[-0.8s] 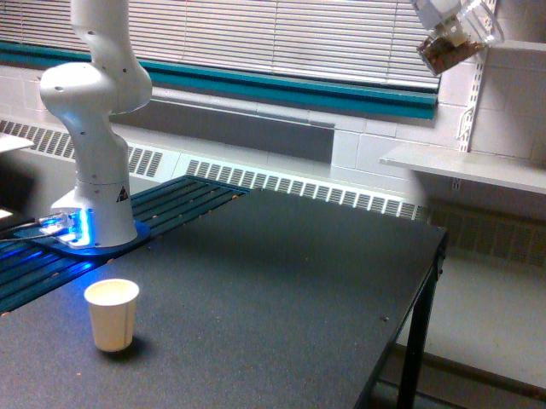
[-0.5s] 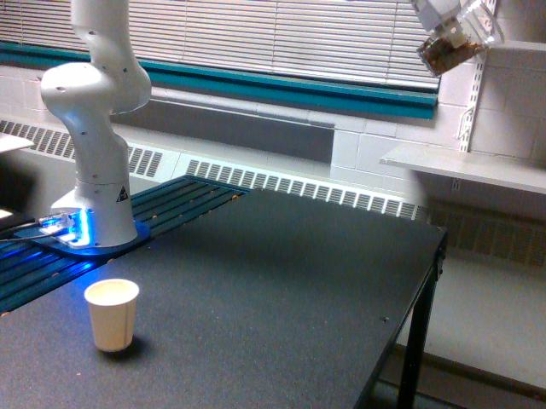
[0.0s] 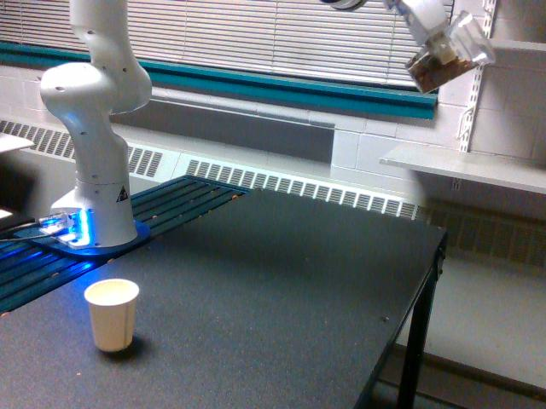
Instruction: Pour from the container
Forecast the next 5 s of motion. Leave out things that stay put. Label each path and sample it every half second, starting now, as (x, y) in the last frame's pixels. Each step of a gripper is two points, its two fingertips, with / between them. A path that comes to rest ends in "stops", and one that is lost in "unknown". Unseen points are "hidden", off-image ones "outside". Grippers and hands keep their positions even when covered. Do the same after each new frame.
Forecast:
clear plastic jar: (450, 55) (396, 74) (326, 100) (227, 139) (129, 175) (88, 199) (74, 207) (63, 215) (62, 221) (60, 228) (60, 233)
brown nuts: (438, 73) (382, 94) (311, 122) (212, 159) (113, 194) (73, 212) (58, 220) (48, 226) (49, 232) (50, 238) (50, 242)
gripper: (446, 64)/(446, 64) (409, 78)/(409, 78) (322, 112)/(324, 113) (223, 148)/(226, 149) (127, 186)/(131, 187) (82, 205)/(87, 205) (53, 215)/(58, 215) (54, 219)/(58, 219) (55, 226)/(59, 227) (55, 231)/(58, 231) (58, 237)/(61, 237)

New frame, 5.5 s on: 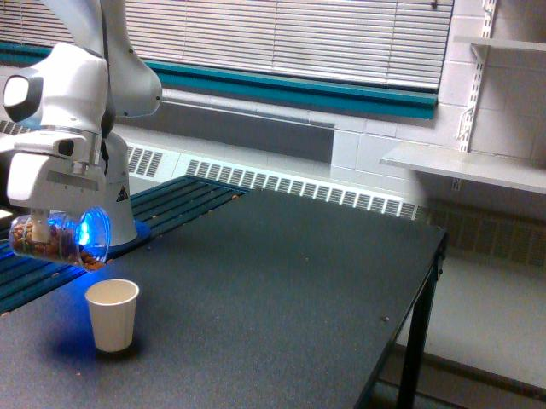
clear plastic jar: (60, 238) (59, 240) (60, 239) (59, 237) (57, 235) (57, 233) (55, 232) (55, 230) (49, 226) stops
brown nuts: (51, 246) (51, 248) (52, 247) (52, 245) (54, 246) (59, 249) (65, 252) (93, 288) (110, 312) stops
gripper: (54, 240)/(57, 240) (52, 241)/(55, 241) (54, 240)/(57, 240) (52, 237)/(55, 238) (52, 235)/(55, 236) (50, 233)/(52, 234) (50, 232)/(53, 232) (51, 230)/(53, 231) (41, 226)/(44, 227) (41, 223)/(44, 224) (49, 224)/(52, 225)

